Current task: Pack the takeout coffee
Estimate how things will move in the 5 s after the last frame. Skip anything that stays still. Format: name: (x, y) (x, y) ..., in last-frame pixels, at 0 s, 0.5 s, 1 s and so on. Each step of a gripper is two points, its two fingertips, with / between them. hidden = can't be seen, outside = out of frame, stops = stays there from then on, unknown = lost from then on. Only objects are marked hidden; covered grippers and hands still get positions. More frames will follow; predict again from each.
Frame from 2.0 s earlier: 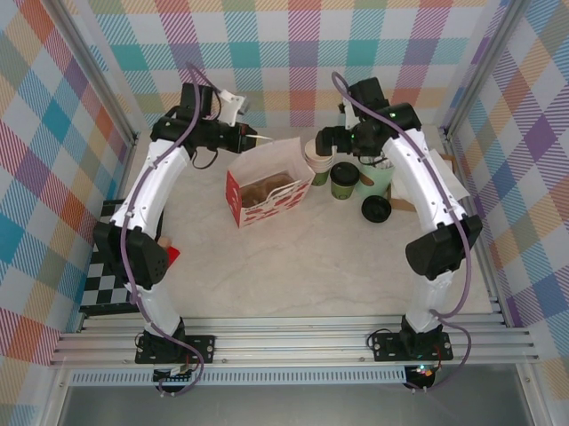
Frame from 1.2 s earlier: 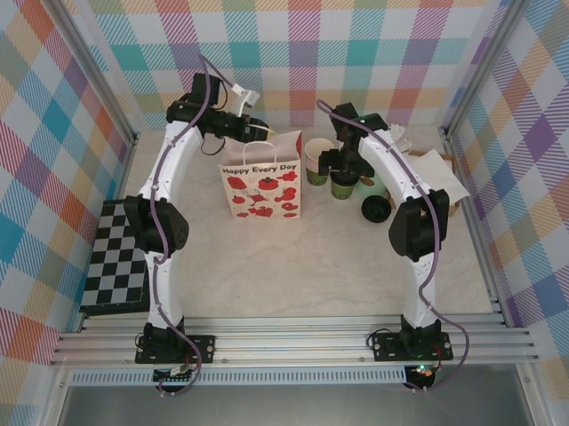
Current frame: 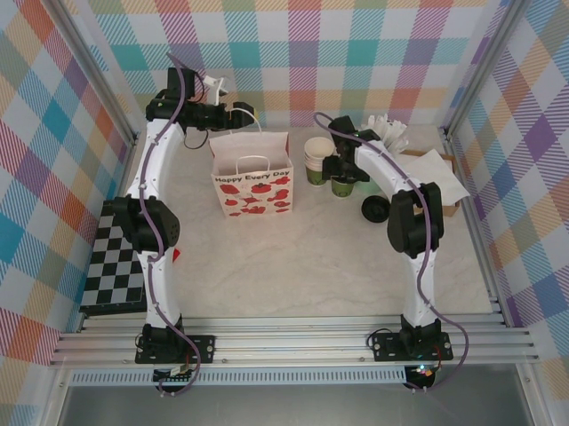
red and white paper bag: (252, 175) (236, 169) (236, 167) (234, 169) (233, 170) (233, 170) (232, 170) (233, 168) (234, 167) (236, 166) (241, 177)
green coffee cup with black lid: (343, 179) (345, 185) (333, 201) (329, 208) (328, 210) (329, 208) stops
robot's left gripper: (239, 121)/(257, 117) (226, 117)/(246, 113) (212, 118)/(236, 106) (209, 131)/(234, 121) (205, 127)/(231, 135) (203, 118)/(227, 128) (192, 116)/(216, 124) (155, 127)/(185, 112) (177, 167)/(199, 147) (195, 145)/(195, 145) (215, 148)/(215, 148)
robot's right gripper: (331, 176)/(357, 177) (334, 183)/(359, 183) (322, 201)/(347, 198) (318, 209)/(343, 205) (319, 208)/(345, 203) (318, 207)/(345, 202) (318, 209)/(347, 202) (321, 202)/(351, 195) (324, 192)/(355, 188) (329, 192)/(361, 188) (329, 197)/(360, 190)

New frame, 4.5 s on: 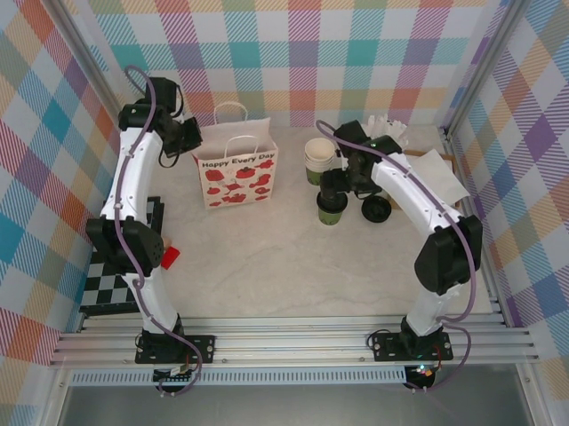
red and white paper bag: (236, 166) (241, 177) (247, 188) (250, 195) stops
green coffee cup with black lid: (332, 207) (332, 207) (332, 207) (332, 207) (332, 207) (332, 207) (332, 207) (332, 207) (332, 207) (333, 202) (329, 183)
robot's left gripper: (195, 144)/(195, 144) (215, 148)/(215, 148) (222, 144)/(237, 145) (193, 112)/(219, 106) (171, 115)/(200, 102) (168, 116)/(197, 102) (166, 116)/(196, 102) (166, 116)/(196, 102) (166, 116)/(196, 102) (183, 115)/(212, 105) (221, 131)/(242, 133)
robot's right gripper: (329, 192)/(362, 188) (329, 197)/(360, 190) (320, 196)/(350, 190) (321, 204)/(350, 198) (318, 205)/(347, 199) (318, 203)/(347, 198) (317, 207)/(346, 199) (318, 210)/(347, 202) (319, 210)/(346, 203) (321, 208)/(346, 201) (320, 190)/(347, 184)

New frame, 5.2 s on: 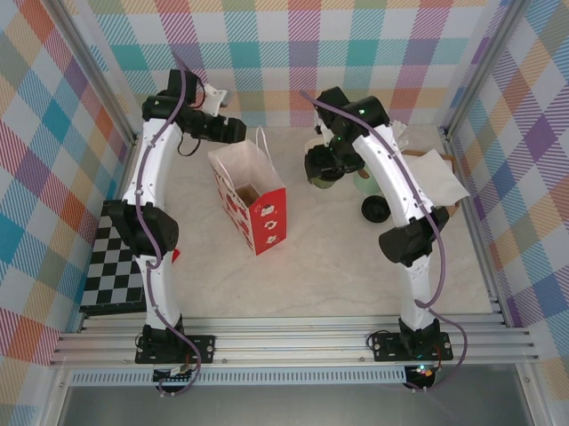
red and white paper bag: (250, 195) (253, 197) (257, 198) (260, 199) (262, 200) (268, 200) (278, 201) (285, 206) (293, 212) (297, 210) (299, 203)
green coffee cup with black lid: (326, 172) (306, 176) (285, 180) (265, 183) (258, 184) (260, 185) (272, 192) (282, 196) (293, 201) stops
brown cardboard cup carrier: (252, 207) (255, 208) (258, 209) (260, 210) (262, 210) (267, 210) (277, 212) (285, 216) (294, 220) (299, 219) (303, 215)
robot's left gripper: (228, 133)/(246, 135) (259, 142)/(275, 143) (239, 138)/(264, 136) (232, 134)/(254, 138) (243, 145)/(248, 146) (264, 147)/(264, 147) (274, 150)/(274, 150) (274, 157)/(274, 157) (270, 161)/(270, 161) (276, 163)/(276, 163) (277, 155)/(277, 155)
robot's right gripper: (315, 175)/(342, 170) (314, 162)/(345, 159) (296, 175)/(327, 169) (260, 188)/(289, 180) (252, 187)/(280, 180) (252, 187)/(281, 180) (273, 189)/(302, 183) (274, 188)/(303, 183) (285, 202)/(314, 196) stops

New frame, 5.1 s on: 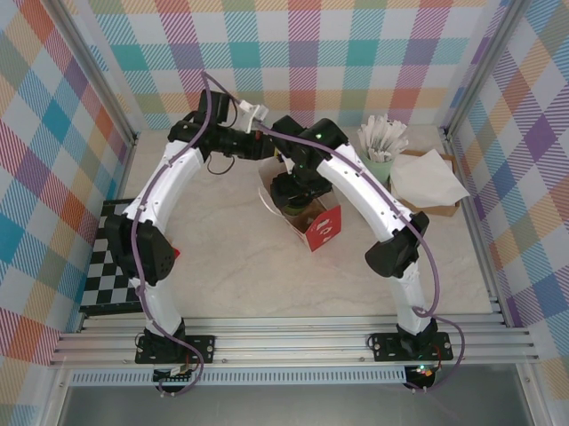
red and white paper bag: (300, 201) (296, 205) (293, 208) stops
green coffee cup with black lid: (297, 200) (295, 204) (294, 209) (293, 211) hidden hidden hidden hidden hidden hidden hidden
robot's left gripper: (279, 150)/(279, 150) (272, 151)/(272, 151) (273, 152)/(273, 152) (264, 149)/(276, 150) (265, 143)/(276, 150) (266, 150)/(275, 156) stops
robot's right gripper: (284, 203)/(311, 194) (287, 214)/(312, 202) (284, 219)/(308, 208) (283, 219)/(307, 208) (283, 219)/(307, 208) (283, 219)/(307, 208) (284, 220)/(307, 209) (289, 226)/(313, 214) (292, 230)/(316, 219) (294, 234)/(318, 223) (295, 235)/(318, 223)

